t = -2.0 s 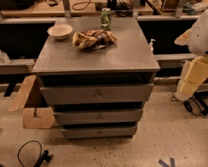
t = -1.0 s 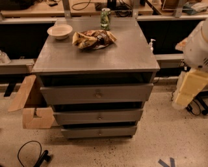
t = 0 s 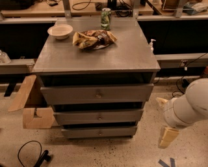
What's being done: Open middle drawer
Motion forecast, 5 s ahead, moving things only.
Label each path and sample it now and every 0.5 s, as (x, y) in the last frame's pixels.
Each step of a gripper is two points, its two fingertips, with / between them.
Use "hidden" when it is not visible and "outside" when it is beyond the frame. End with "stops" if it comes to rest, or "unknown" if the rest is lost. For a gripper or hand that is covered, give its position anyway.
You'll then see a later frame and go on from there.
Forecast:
robot gripper: (157, 99)/(162, 146) (147, 99)/(151, 141) (145, 98)/(148, 140) (136, 107)/(138, 145) (129, 112)/(132, 147) (124, 112)/(129, 146) (122, 110)/(126, 142) (121, 109)/(125, 139) (121, 109)/(124, 135) (121, 111)/(123, 130) (122, 114)/(123, 125)

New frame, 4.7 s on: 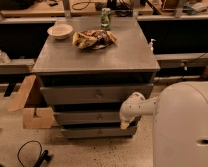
grey drawer with round knob: (99, 115) (99, 116) (99, 117) (99, 119) (99, 119) (99, 120) (99, 121) (99, 122) (99, 122) stops
robot gripper: (121, 111)/(123, 128) (122, 115)/(123, 123) (122, 117)/(123, 122) (122, 118)/(123, 122) (122, 119)/(123, 123) (122, 120)/(123, 124) (122, 121)/(123, 125) (123, 122)/(123, 126) (123, 124)/(124, 128) (124, 125)/(125, 129) (124, 126)/(125, 130)

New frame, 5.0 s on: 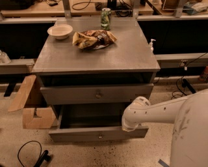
grey drawer with round knob: (99, 124) (99, 124) (99, 124) (99, 124) (99, 124) (99, 126) (99, 128) stops
robot gripper: (124, 126)/(125, 130) (124, 125)/(126, 131) (125, 124)/(127, 134) (125, 123)/(127, 138) (126, 123)/(128, 142) (128, 132)/(129, 141) (129, 136)/(130, 141) (129, 138)/(130, 143) (129, 136)/(130, 145) (129, 133)/(130, 147) (128, 129)/(130, 147)

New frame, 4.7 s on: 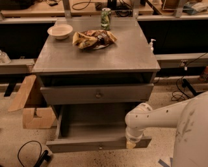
robot gripper: (129, 132)/(130, 148) (128, 128)/(130, 147) (127, 124)/(129, 145) (126, 120)/(128, 138) (124, 119)/(126, 127) (123, 120)/(124, 123) (122, 120)/(123, 123) (119, 129)/(119, 132) (117, 134)/(118, 137) stops

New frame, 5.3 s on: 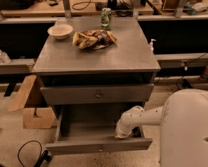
grey drawer with round knob: (99, 129) (99, 129) (99, 130) (99, 131) (99, 131) (99, 132) (99, 132) (99, 132) (99, 133) stops
robot gripper: (117, 135)/(118, 138) (117, 135)/(118, 138) (117, 131)/(118, 139) (118, 125)/(120, 141) (117, 126)/(119, 141) (117, 130)/(118, 139) (117, 134)/(117, 137) (118, 139)/(119, 142) (118, 142)/(119, 145) (119, 144)/(120, 146) (119, 144)/(120, 147)

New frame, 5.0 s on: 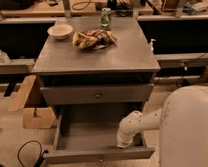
robot gripper: (119, 144)/(120, 147) (119, 144)/(120, 147) (119, 144)/(120, 147) (119, 144)/(120, 147) (119, 143)/(120, 148) (119, 137)/(121, 149) (119, 133)/(121, 150) (120, 130)/(122, 145) (124, 119)/(125, 131) (134, 115)/(135, 119) (148, 111)/(149, 116)

